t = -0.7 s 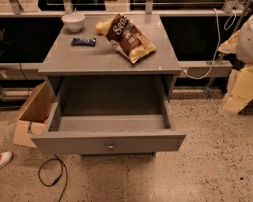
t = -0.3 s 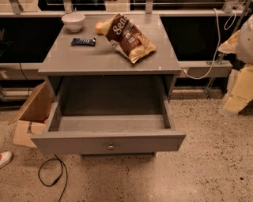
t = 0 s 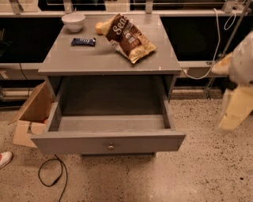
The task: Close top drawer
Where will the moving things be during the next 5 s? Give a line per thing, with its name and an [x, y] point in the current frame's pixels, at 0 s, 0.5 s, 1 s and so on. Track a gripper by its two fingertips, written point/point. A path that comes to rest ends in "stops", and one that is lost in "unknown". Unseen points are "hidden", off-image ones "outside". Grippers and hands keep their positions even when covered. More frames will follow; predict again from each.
gray drawer with metal knob: [110, 116] [110, 116] [110, 116] [110, 116] [110, 116] [110, 116] [110, 116] [110, 116] [110, 115] [111, 111] [111, 105]
robot gripper with yellow fingers: [212, 70]/[219, 131] [190, 114]/[200, 172] [167, 145]/[178, 194] [153, 166]/[158, 198] [154, 175]/[155, 189] [153, 174]/[154, 178] [149, 159]/[149, 163] [143, 149]/[144, 152] [139, 143]/[140, 147] [136, 139]/[137, 143] [132, 134]/[133, 137]

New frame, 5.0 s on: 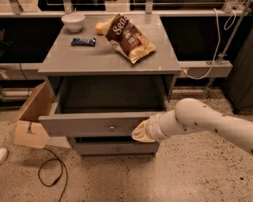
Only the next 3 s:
gray drawer with metal knob: [111, 105] [111, 104] [111, 102] [112, 100] [112, 95] [112, 92] [113, 91]
robot gripper with yellow fingers: [132, 134]/[133, 137] [135, 129]/[135, 132] [137, 123]/[138, 126] [138, 117]/[139, 120] [136, 110]/[137, 112] [135, 104]/[136, 107] [134, 103]/[135, 105]

